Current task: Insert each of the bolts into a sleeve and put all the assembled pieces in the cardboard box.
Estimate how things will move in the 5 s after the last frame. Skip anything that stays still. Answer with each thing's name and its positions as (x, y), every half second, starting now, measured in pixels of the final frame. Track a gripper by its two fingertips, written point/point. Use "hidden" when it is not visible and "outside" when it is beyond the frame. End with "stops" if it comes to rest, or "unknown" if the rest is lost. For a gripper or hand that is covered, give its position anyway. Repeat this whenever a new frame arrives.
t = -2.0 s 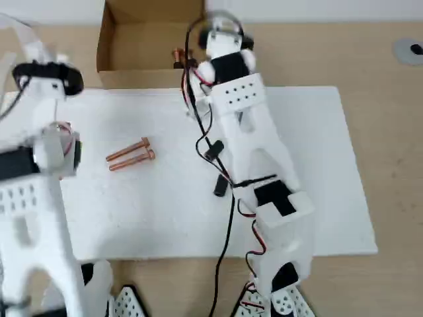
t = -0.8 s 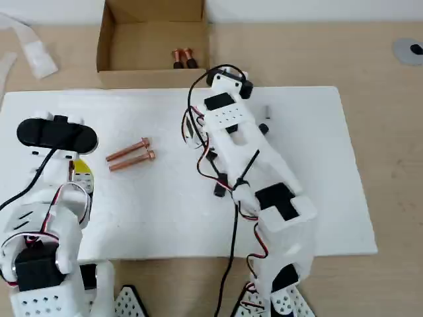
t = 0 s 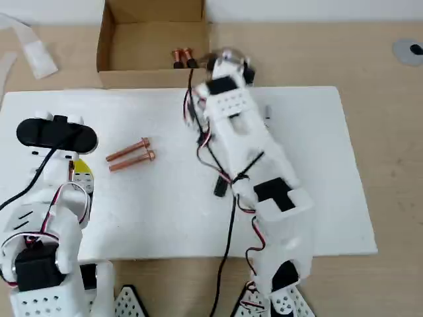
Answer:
copper bolt: (71, 172) (56, 129) (69, 126) (84, 121) (112, 116) (141, 119) (148, 123) (152, 123) (155, 122) (157, 120) (162, 131)
black sleeve: (205, 137) hidden hidden hidden hidden (163, 157) (166, 155) (170, 151) (173, 149) stops
left gripper: (67, 158)/(75, 158) (50, 120)/(60, 118) (63, 115)/(73, 112) (77, 109)/(88, 106) (102, 105)/(115, 101) (130, 110)/(143, 107) (137, 113)/(151, 111) (142, 114)/(155, 112) (145, 112)/(157, 110) (147, 109)/(160, 107) (152, 120)/(166, 119)
right gripper: (202, 129)/(212, 135) (175, 79)/(187, 77) (182, 112)/(194, 110) (182, 132)/(195, 129) (167, 141)/(180, 135) (154, 155)/(167, 146) (157, 154)/(170, 143) (161, 151)/(174, 140) (163, 149)/(177, 137) stops

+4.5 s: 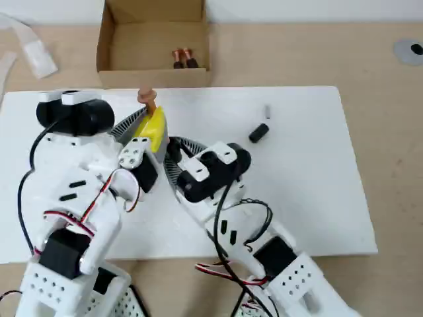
copper bolt: (157, 120) (162, 131) (168, 141) (168, 102) (167, 50) (166, 18) hidden (156, 66) stops
black sleeve: (173, 149) (173, 149) (172, 149) hidden hidden hidden hidden (157, 70) stops
left gripper: (147, 109)/(160, 107) (152, 120)/(166, 119) (158, 132)/(171, 130) (138, 132)/(149, 131) (112, 129)/(119, 129) (99, 131)/(106, 132) (103, 138)/(111, 139) (99, 147)/(108, 148) (102, 153)/(111, 158) (111, 152)/(121, 164) (123, 148)/(133, 160)
right gripper: (164, 149)/(178, 137) (164, 150)/(178, 138) (164, 150)/(178, 139) (163, 109)/(176, 100) (161, 57)/(174, 51) (170, 32)/(182, 28) (173, 47)/(185, 43) (174, 50)/(195, 46) (190, 53)/(215, 50) (211, 65)/(235, 64) (235, 98)/(258, 97)

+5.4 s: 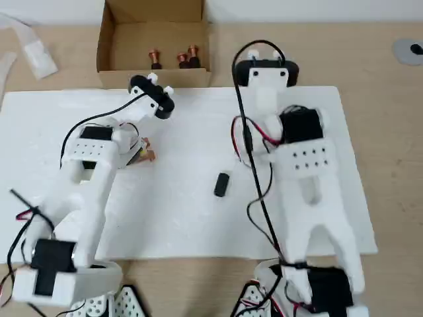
copper bolt: (128, 150) (128, 150) hidden hidden (87, 112) (86, 138) (86, 138) (83, 135) (67, 130) (77, 128) (110, 127)
copper bolt: (133, 160) (134, 165) (134, 169) (135, 170) (135, 170) (135, 170) (135, 170) (135, 170) (135, 170) hidden hidden
black sleeve: (221, 185) (221, 185) (221, 185) (221, 185) (221, 185) (221, 185) hidden hidden (227, 122) (217, 129) (200, 142)
left gripper: (130, 143)/(139, 155) (130, 145)/(138, 155) (125, 130)/(132, 137) (114, 112)/(123, 117) (90, 104)/(102, 109) (89, 128)/(100, 132) (89, 129)/(100, 133) (83, 125)/(95, 126) (61, 117)/(75, 115) (67, 114)/(83, 110) (99, 114)/(114, 111)
right gripper: (252, 134)/(276, 133) (256, 143)/(278, 143) (255, 145)/(277, 147) (248, 151)/(270, 154) (222, 166)/(242, 170) (216, 174)/(235, 181) (215, 180)/(230, 184) (211, 170)/(224, 173) (214, 141)/(229, 138) (208, 133)/(224, 125) (191, 144)/(207, 135)

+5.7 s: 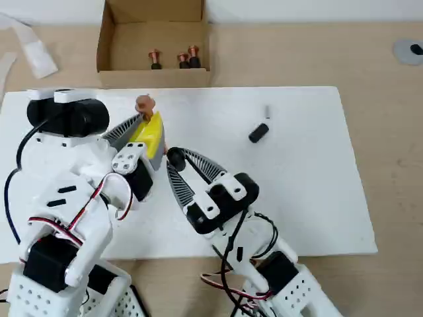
copper bolt: (155, 127) (160, 129) (166, 130) (172, 132) (175, 150) (187, 159) hidden hidden hidden hidden hidden
black sleeve: (176, 159) (177, 160) (177, 160) (178, 160) (177, 160) (187, 159) hidden hidden hidden hidden hidden
left gripper: (144, 115)/(158, 113) (150, 116)/(164, 114) (156, 116)/(170, 116) (163, 117)/(176, 118) (167, 140)/(188, 145) (158, 144)/(179, 150) (151, 140)/(169, 148) (149, 140)/(167, 153) (131, 134)/(146, 143) (112, 129)/(125, 132) (101, 129)/(116, 129)
right gripper: (167, 161)/(182, 149) (168, 162)/(183, 149) (169, 162)/(183, 149) (170, 162)/(184, 150) (170, 163)/(184, 152) (178, 160)/(193, 149) (190, 131)/(205, 123) (200, 88)/(214, 81) (191, 75)/(204, 70) (182, 63)/(195, 58) (177, 55)/(200, 48)

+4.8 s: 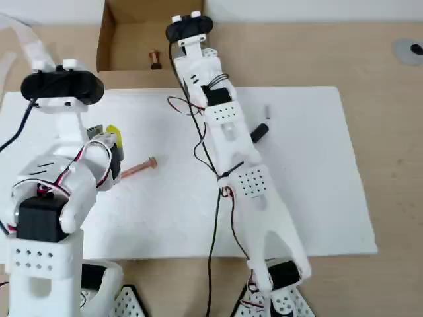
copper bolt: hidden (165, 67) (174, 67) stops
copper bolt: (135, 170) (135, 170) (135, 170) (135, 170) hidden hidden hidden hidden hidden (36, 168) (29, 184)
black sleeve: hidden (165, 71) (175, 70) stops
left gripper: (101, 125)/(113, 125) (100, 134)/(121, 134) (119, 161)/(132, 175) (134, 160)/(146, 174) (138, 161)/(150, 175) (139, 162)/(151, 176) (140, 164)/(152, 177) (102, 146)/(115, 158) (54, 123)/(68, 134) (14, 115)/(29, 124) (5, 166)/(20, 172)
right gripper: (176, 55)/(189, 51) (178, 55)/(217, 45) (241, 18)/(272, 13) (327, 39)/(354, 42) (345, 44)/(371, 48) (346, 45)/(372, 49) (346, 45)/(373, 49) (338, 49)/(364, 52) (327, 52)/(353, 56) (315, 55)/(340, 58) (297, 51)/(323, 53)

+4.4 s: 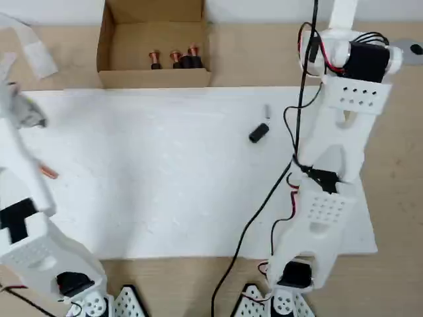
copper bolt: (37, 165) (30, 181) (29, 184) (28, 183) (43, 162) (65, 133) (66, 136) stops
black sleeve: (258, 133) (258, 133) (258, 133) (258, 133) (258, 133) (258, 133) (258, 133) hidden hidden (259, 134) (242, 130)
left gripper: (16, 104)/(30, 115) (7, 156)/(22, 162) (6, 174)/(18, 181) (10, 173)/(17, 183) (32, 148)/(40, 154) (60, 117)/(70, 116) (61, 120)/(71, 118) stops
right gripper: (319, 55)/(344, 59) (301, 52)/(326, 54) (296, 51)/(321, 53) (295, 51)/(321, 53) (283, 70)/(307, 75) (264, 100)/(286, 109) (252, 116)/(270, 123) (250, 120)/(267, 128) (253, 123)/(267, 131) (256, 126)/(266, 134) (240, 123)/(250, 131)

